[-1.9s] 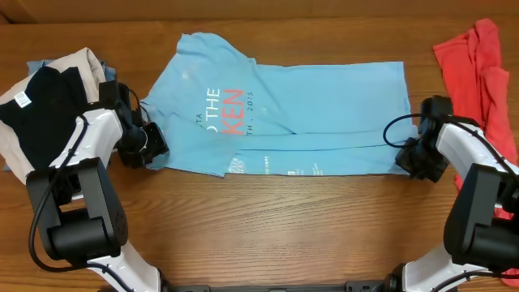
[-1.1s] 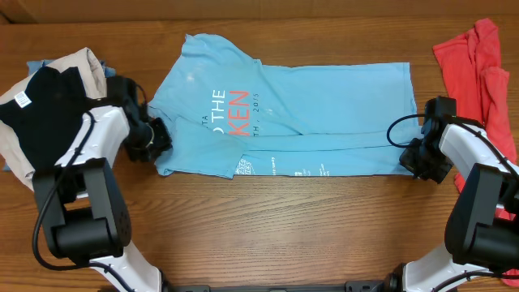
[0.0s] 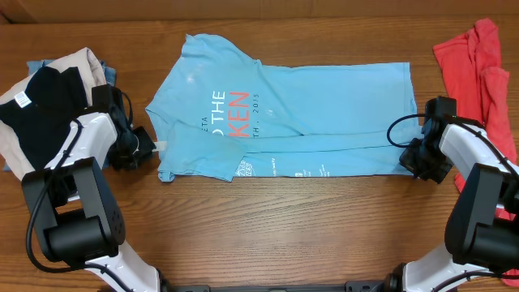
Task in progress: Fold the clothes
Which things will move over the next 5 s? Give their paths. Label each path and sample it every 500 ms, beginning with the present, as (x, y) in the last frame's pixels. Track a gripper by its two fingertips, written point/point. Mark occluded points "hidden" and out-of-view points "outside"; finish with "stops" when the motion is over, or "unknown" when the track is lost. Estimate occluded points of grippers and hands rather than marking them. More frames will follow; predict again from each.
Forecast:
robot's left gripper: (142, 163)/(149, 158) (153, 147)/(159, 144) (162, 142)/(168, 139) (163, 139)/(170, 136) (142, 134)/(148, 130) (148, 151)/(156, 146) (150, 171)/(157, 165) (158, 171)/(166, 165) (164, 169)/(164, 169) (142, 180)/(142, 180) (143, 179)/(145, 177)

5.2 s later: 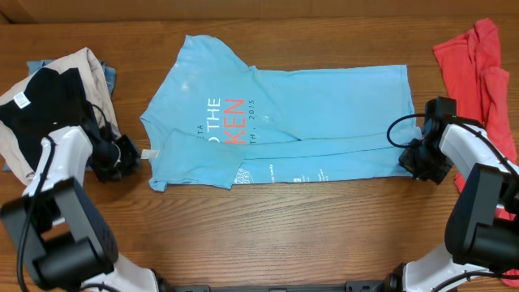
light blue printed t-shirt: (272, 120) (272, 120) (272, 120) (272, 120) (271, 122) (266, 129) (261, 133) stops
robot's left gripper: (136, 170)/(140, 166) (124, 146)/(132, 141) (148, 91)/(166, 87) (180, 124)/(195, 120) (182, 139)/(195, 135) (175, 160)/(186, 157) (163, 163)/(174, 158) (158, 160)/(171, 153) (167, 159)/(184, 153) (213, 172)/(229, 175) (214, 175)/(228, 179)
robot's right gripper: (416, 175)/(416, 175) (420, 149)/(433, 157) (409, 97)/(431, 108) (392, 121)/(413, 131) (388, 143)/(410, 153) (388, 162)/(413, 172) (389, 173)/(414, 186) (397, 162)/(425, 176) (376, 130)/(407, 139) (371, 129)/(402, 137) (370, 129)/(402, 137)

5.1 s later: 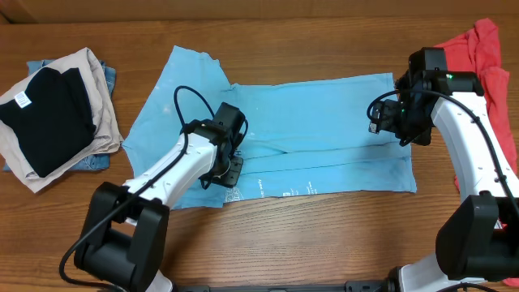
robot's left gripper: (214, 177)/(228, 180) (220, 179)/(227, 181) (217, 174)/(217, 174) (217, 152)/(219, 152) (207, 152)/(218, 155) (206, 155)/(220, 158) (176, 94)/(207, 93) (162, 55)/(190, 51) (153, 73)/(179, 68) (159, 81)/(170, 79) (169, 92)/(169, 92)
robot's right gripper: (370, 129)/(402, 137) (370, 129)/(402, 137) (370, 129)/(402, 137) (370, 129)/(402, 137) (368, 135)/(399, 143) (359, 128)/(388, 136) (366, 92)/(399, 99) (375, 78)/(413, 85) (374, 91)/(412, 98) (373, 94)/(411, 101) (373, 84)/(411, 91)

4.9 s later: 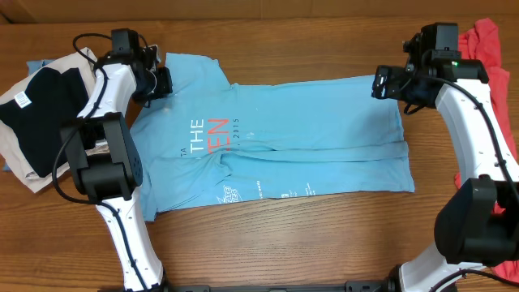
light blue printed t-shirt: (259, 135) (259, 137) (259, 138) (260, 140) (261, 142) (262, 144) (264, 164) (266, 166) (270, 170) stops
robot's left gripper: (169, 90)/(169, 90) (161, 80)/(161, 80) (161, 84)/(161, 84) (161, 84)/(161, 84) (160, 90)/(160, 90) (156, 101)/(156, 100) (149, 127)/(149, 127) (143, 145)/(143, 145) (151, 170)/(151, 170) (149, 172)/(149, 172) (143, 172)/(144, 172)
robot's right gripper: (374, 87)/(412, 94) (365, 79)/(399, 84) (368, 75)/(397, 79) (377, 80)/(389, 82) (390, 84)/(391, 84) (401, 90)/(401, 90) (404, 129)/(405, 129) (412, 142)/(412, 142) (417, 146)/(419, 146) (417, 154)/(420, 155) (423, 157)/(426, 158)

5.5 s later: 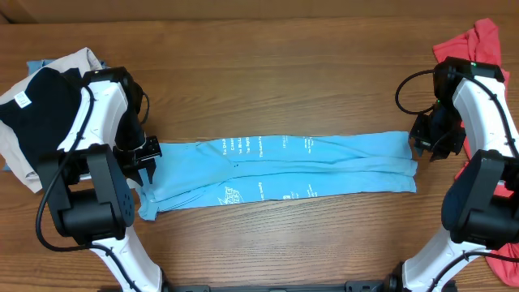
light blue printed t-shirt: (271, 170) (271, 170) (271, 170) (270, 167) (264, 158) (264, 163) (262, 164) (274, 161) (270, 159) (255, 160) (251, 160)
robot's left gripper: (144, 185)/(151, 183) (146, 178)/(154, 175) (155, 166)/(165, 161) (168, 183)/(178, 179) (164, 147)/(176, 143) (161, 174)/(183, 168) (153, 156)/(178, 149) (145, 133)/(172, 125) (148, 136)/(177, 126) stops
robot's right gripper: (421, 156)/(431, 160) (410, 152)/(429, 160) (401, 149)/(427, 159) (398, 144)/(431, 159) (382, 162)/(414, 178) (376, 167)/(401, 181) (387, 172)/(388, 172) (422, 150)/(423, 151) (369, 136)/(370, 136) (311, 144)/(312, 144) (288, 152)/(290, 151)

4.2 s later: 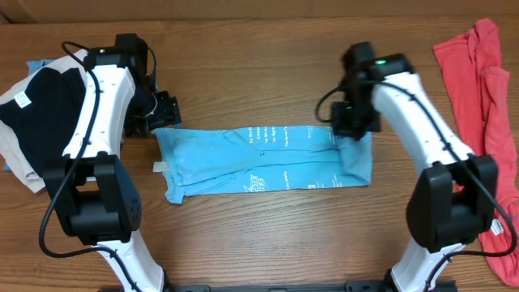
light blue printed t-shirt: (260, 160) (251, 160) (251, 160) (251, 160) (251, 160) (251, 160) (255, 160) (202, 152) (213, 157) (224, 159) (229, 160)
robot's left gripper: (149, 136)/(178, 126) (149, 136)/(178, 126) (149, 136)/(178, 126) (149, 134)/(178, 125) (148, 148)/(181, 138) (160, 172)/(190, 162) (181, 163)/(183, 162) (126, 133)/(128, 132) (179, 130)/(181, 129) (229, 135)/(232, 135) (248, 140)/(251, 140)
robot's right gripper: (339, 136)/(340, 136) (297, 149)/(298, 149) (278, 155)/(285, 153) (276, 155)/(285, 152) (333, 110)/(352, 111) (365, 111)/(386, 115) stops

